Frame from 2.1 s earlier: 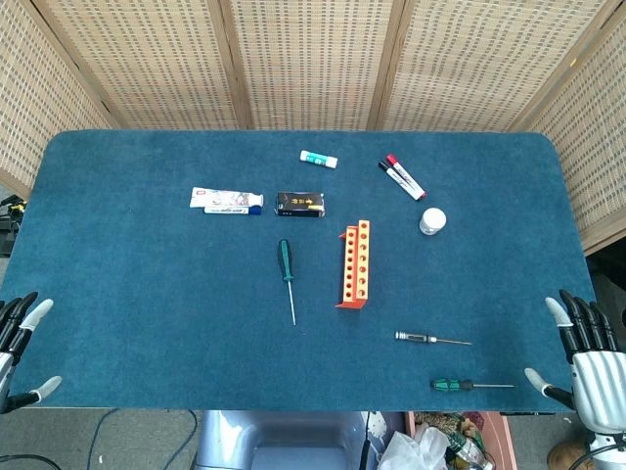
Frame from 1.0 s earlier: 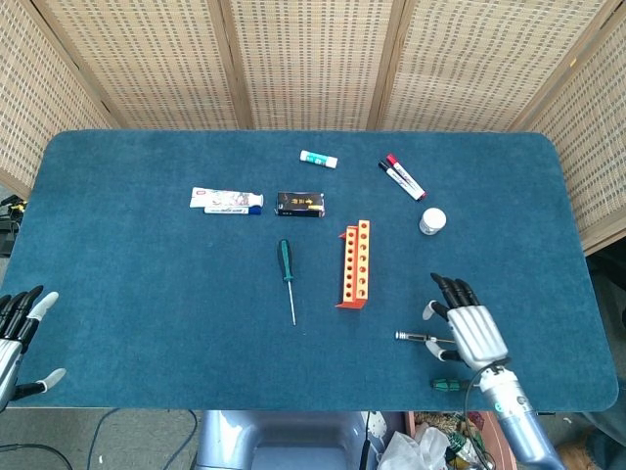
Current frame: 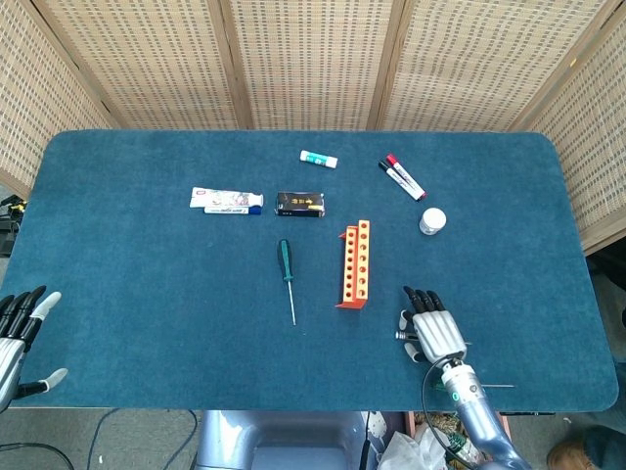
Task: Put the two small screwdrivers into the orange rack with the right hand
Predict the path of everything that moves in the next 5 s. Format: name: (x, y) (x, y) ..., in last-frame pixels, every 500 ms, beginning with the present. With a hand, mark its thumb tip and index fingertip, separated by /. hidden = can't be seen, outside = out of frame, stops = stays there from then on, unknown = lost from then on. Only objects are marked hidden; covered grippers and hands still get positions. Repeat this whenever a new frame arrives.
small black and silver screwdriver: (423, 338) (423, 338) (423, 338) (423, 339) (419, 337) (409, 316) (394, 293) (369, 276) (356, 270) stops
right robot hand: (407, 345)/(402, 328) (403, 344)/(399, 327) (404, 344)/(400, 329) (406, 344)/(405, 331) (402, 341)/(402, 328) (398, 319)/(400, 307) (387, 297)/(389, 282) (365, 282)/(367, 267) (352, 277)/(355, 261) (355, 279)/(357, 264) (355, 281)/(358, 266)

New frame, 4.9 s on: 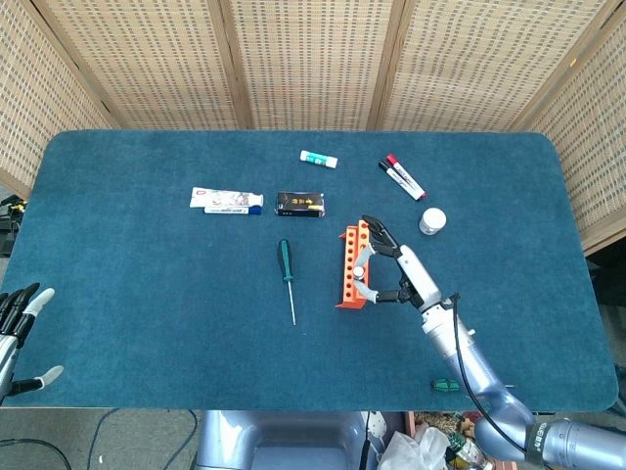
small black and silver screwdriver: (358, 274) (358, 276) (360, 278) (358, 282) (356, 284) (356, 284) (356, 284) (359, 286) stops
right robot hand: (355, 281)/(358, 265) (355, 283)/(358, 267) (356, 285)/(359, 270) (355, 288)/(356, 274) (353, 290)/(353, 275) (352, 289)/(353, 274) (353, 290)/(353, 275) (356, 291)/(357, 276) stops

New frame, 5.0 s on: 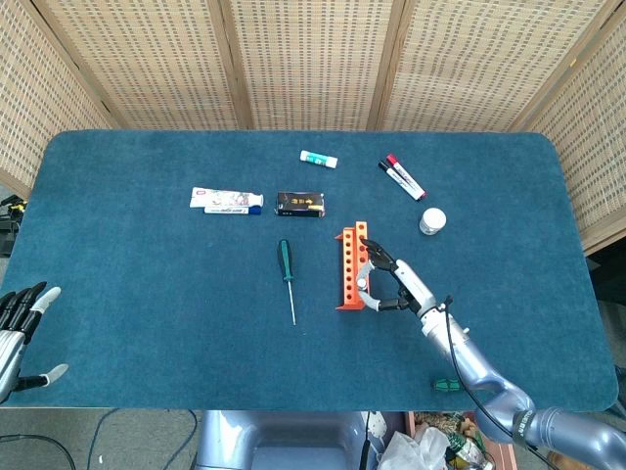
right robot hand: (360, 291)/(360, 277) (360, 296)/(355, 280) (363, 294)/(350, 263) (370, 290)/(346, 265) (370, 300)/(333, 282) (365, 299)/(338, 284) (354, 298)/(338, 288) (356, 296)/(342, 285) (359, 298)/(345, 287) (364, 301)/(350, 288) (360, 307)/(344, 300)

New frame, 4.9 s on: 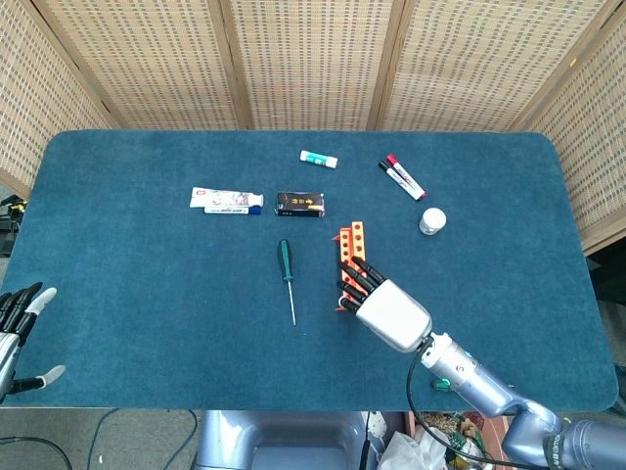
left robot hand: (63, 367)/(55, 289) (63, 366)/(54, 289) (63, 368)/(54, 290) (62, 369)/(52, 290) (55, 368)/(43, 291) stops
right robot hand: (357, 308)/(341, 303) (370, 302)/(357, 292) (379, 299)/(366, 289) (403, 301)/(383, 283) (473, 334)/(465, 267) (466, 374)/(456, 330) (452, 393)/(445, 362) (447, 390)/(443, 366) (451, 397)/(445, 373) (450, 393)/(444, 372) (448, 390)/(444, 372)

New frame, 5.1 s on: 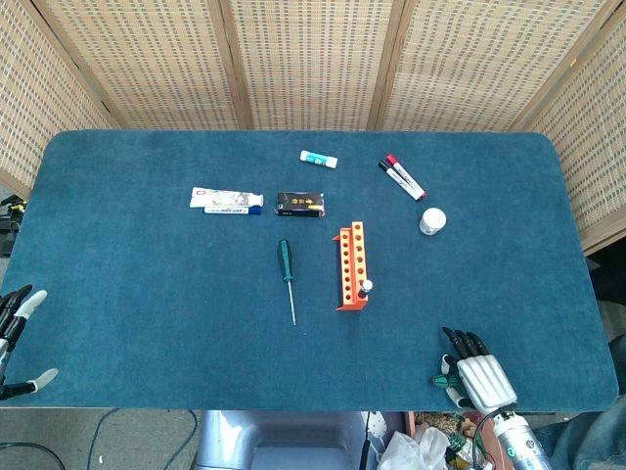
small green screwdriver: (459, 381) (439, 335) (418, 271) (389, 240) (370, 237) (366, 237) (364, 241) (360, 250) stops
right robot hand: (448, 389)/(444, 372) (434, 345)/(433, 328) (415, 280)/(415, 262) (387, 248)/(387, 229) (368, 243)/(369, 223) (364, 242)/(365, 222) (362, 245)/(365, 225) (358, 256)/(358, 238) (357, 258)/(359, 239) (358, 261)/(357, 241) (359, 262)/(353, 237)

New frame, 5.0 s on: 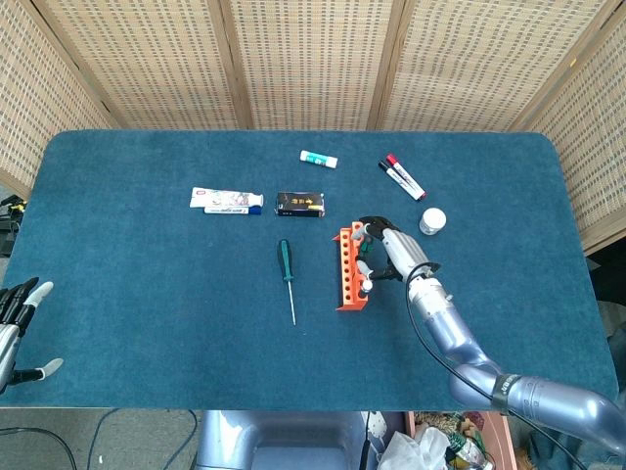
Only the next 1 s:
right robot hand: (359, 262)/(353, 237) (361, 271)/(357, 230) (413, 292)/(412, 218)

